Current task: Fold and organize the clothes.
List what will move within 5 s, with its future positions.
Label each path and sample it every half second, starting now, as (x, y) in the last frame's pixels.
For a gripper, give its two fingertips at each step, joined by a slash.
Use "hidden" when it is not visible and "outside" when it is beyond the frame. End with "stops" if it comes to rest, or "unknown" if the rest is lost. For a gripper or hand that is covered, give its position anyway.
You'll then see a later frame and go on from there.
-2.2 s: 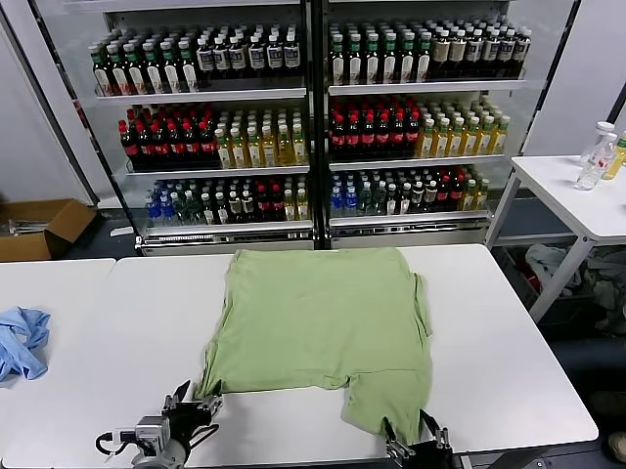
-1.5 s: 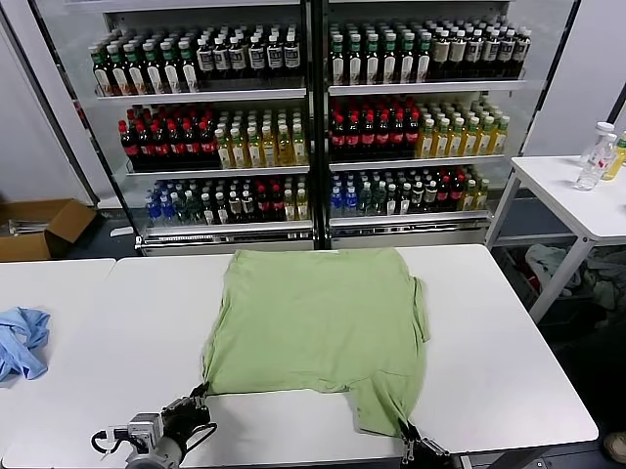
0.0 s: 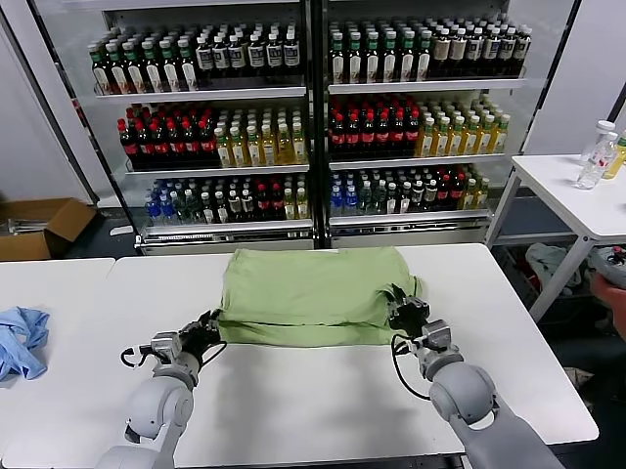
green shirt: (319, 297) (319, 297) (323, 300) (332, 308) (341, 315) (343, 339) (342, 362) stops
robot's left gripper: (200, 315)/(218, 313) (200, 334)/(235, 330) (217, 338)/(236, 335) (231, 334)/(233, 333) (228, 361)/(230, 361) (211, 411)/(216, 411) (186, 396)/(216, 395) (196, 350)/(235, 351) (217, 313)/(252, 315) (233, 310)/(266, 313) (244, 315)/(258, 315)
robot's right gripper: (397, 286)/(378, 293) (425, 316)/(390, 326) (419, 337)/(400, 341) (420, 344)/(417, 345) (439, 367)/(436, 368) (453, 406)/(443, 409) (463, 369)/(427, 378) (439, 310)/(402, 317) (421, 279)/(388, 284) (418, 278)/(389, 281) (404, 290)/(391, 291)

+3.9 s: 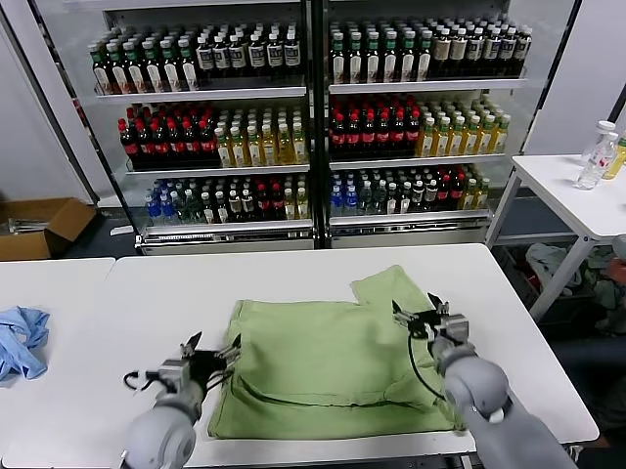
green shirt: (342, 362) (342, 362) (342, 361) (340, 360) (336, 359) (336, 361) (340, 378) (340, 383) (340, 383) (340, 383) (312, 381)
robot's left gripper: (213, 318)/(249, 320) (231, 309)/(265, 311) (242, 314)/(260, 316) (247, 309)/(249, 309) (240, 298)/(242, 298) (240, 317)/(242, 317) (241, 358)/(243, 358) (219, 357)/(237, 360) (205, 374)/(245, 375) (218, 384)/(238, 384) (196, 373)/(198, 373)
robot's right gripper: (423, 285)/(389, 290) (419, 275)/(388, 279) (406, 288)/(390, 290) (395, 291)/(393, 291) (402, 279)/(400, 280) (420, 291)/(417, 291) (435, 334)/(433, 334) (445, 347)/(424, 349) (461, 354)/(422, 357) (464, 353)/(424, 356) (470, 340)/(429, 344)

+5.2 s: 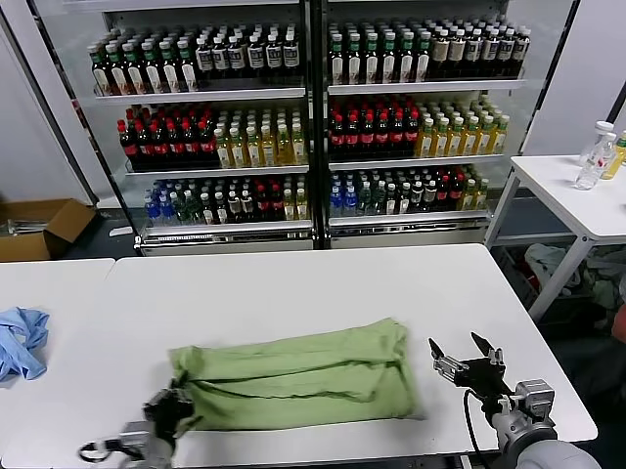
green shirt: (298, 380) (241, 369) (277, 369) (283, 372) (285, 372) (285, 372) (288, 373) (292, 374) (254, 366) (177, 341) (211, 337)
robot's left gripper: (156, 360)/(159, 360) (172, 327)/(174, 326) (266, 329)/(268, 328) (318, 331)/(331, 328) (279, 334)/(312, 329) (224, 345)/(257, 336) (235, 359)/(256, 350) (249, 357)/(253, 354) (216, 337)/(217, 336) (141, 292)/(143, 291) (251, 304)/(252, 303)
robot's right gripper: (469, 335)/(428, 340) (469, 330)/(428, 337) (469, 331)/(428, 337) (464, 330)/(423, 336) (459, 332)/(419, 338) (459, 333)/(420, 339) (461, 334)/(421, 339) (463, 334)/(422, 339) (467, 332)/(425, 338) (460, 325)/(419, 331) (465, 321)/(423, 328)

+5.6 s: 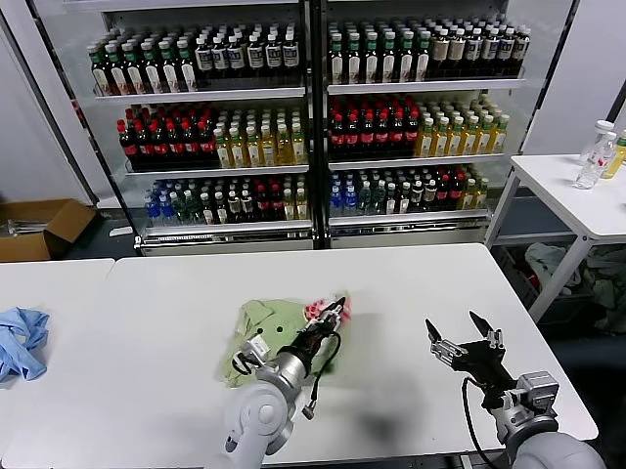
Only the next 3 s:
green shirt: (287, 340) (296, 345) (300, 345) (310, 342) (330, 335) stops
robot's left gripper: (337, 304)/(346, 298) (295, 309)/(320, 298) (231, 332)/(262, 319) (220, 336)/(253, 325) (210, 338)/(248, 332) (196, 342)/(242, 341) (196, 341)/(244, 344)
robot's right gripper: (468, 317)/(426, 323) (424, 323)/(386, 327) (361, 331)/(337, 332) (363, 322)/(359, 323) (398, 311)/(382, 314) (445, 324)/(405, 332) (469, 330)/(422, 337)

